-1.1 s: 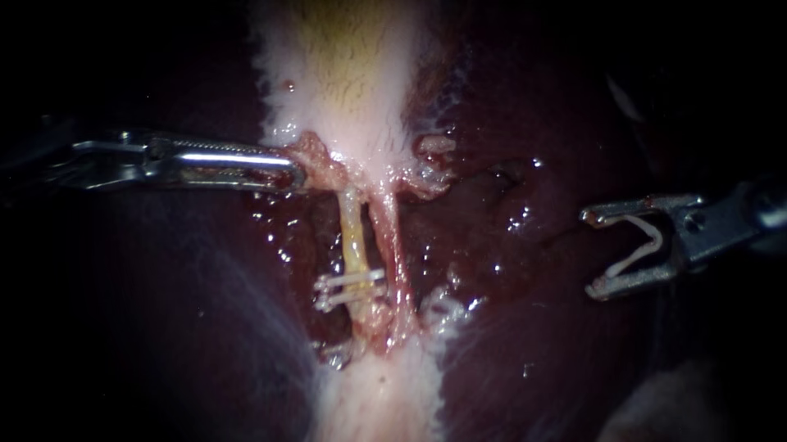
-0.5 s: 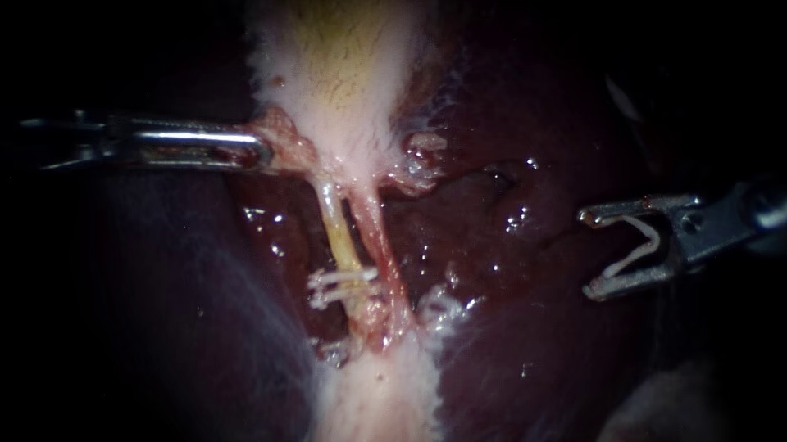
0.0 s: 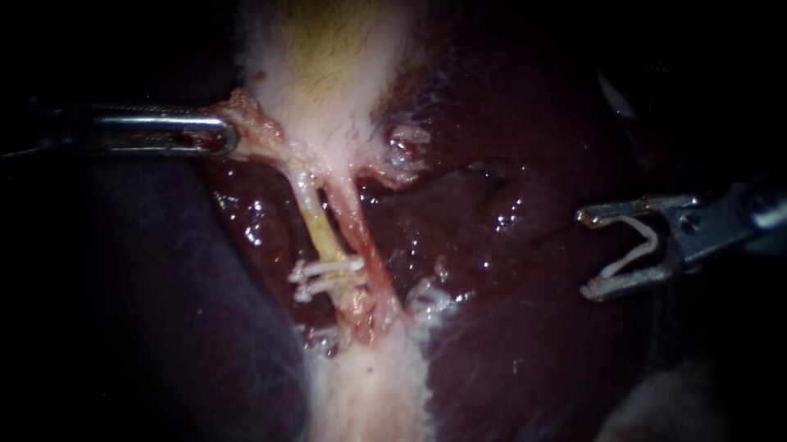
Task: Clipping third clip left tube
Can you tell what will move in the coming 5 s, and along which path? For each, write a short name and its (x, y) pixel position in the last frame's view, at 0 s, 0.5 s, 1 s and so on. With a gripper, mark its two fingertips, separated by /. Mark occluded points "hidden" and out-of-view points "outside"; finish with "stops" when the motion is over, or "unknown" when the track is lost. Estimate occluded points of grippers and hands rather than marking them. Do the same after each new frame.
white surgical clip: (628, 246) (587, 260) (514, 259) (433, 255) (374, 246) (355, 229) (336, 217) (311, 215) (297, 220) (289, 230) (289, 230)
yellow cystic duct tube: (325, 242) (325, 242) (325, 242) (325, 242) (325, 242) (323, 241) (319, 237) (314, 235) (310, 236) stops
right gripper: (577, 216)/(583, 293) (534, 235)/(542, 314) (464, 234)/(467, 312) (389, 229)/(383, 305) (335, 219)/(324, 293) (320, 202)/(305, 274) (307, 189)/(288, 258) (285, 187)/(265, 254) (264, 194)/(245, 261) (251, 205)/(236, 276) (248, 207)/(234, 271)

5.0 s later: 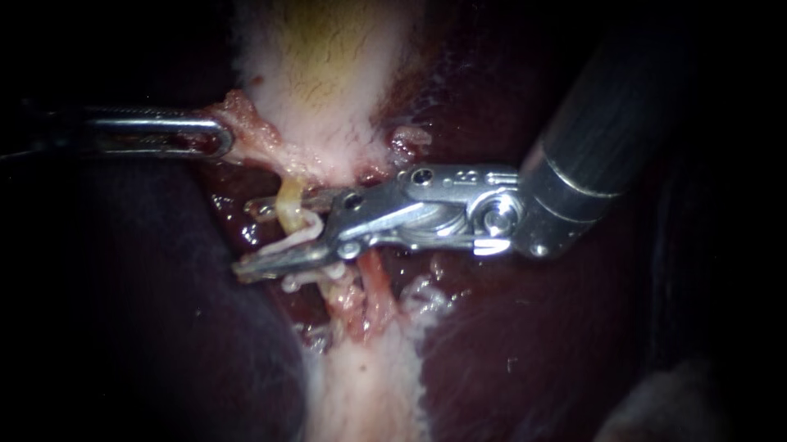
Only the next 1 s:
white surgical clip: (289, 230) (288, 226) (288, 203)
right gripper: (248, 207)/(234, 271) (246, 215)/(237, 253) (237, 200)/(235, 215)

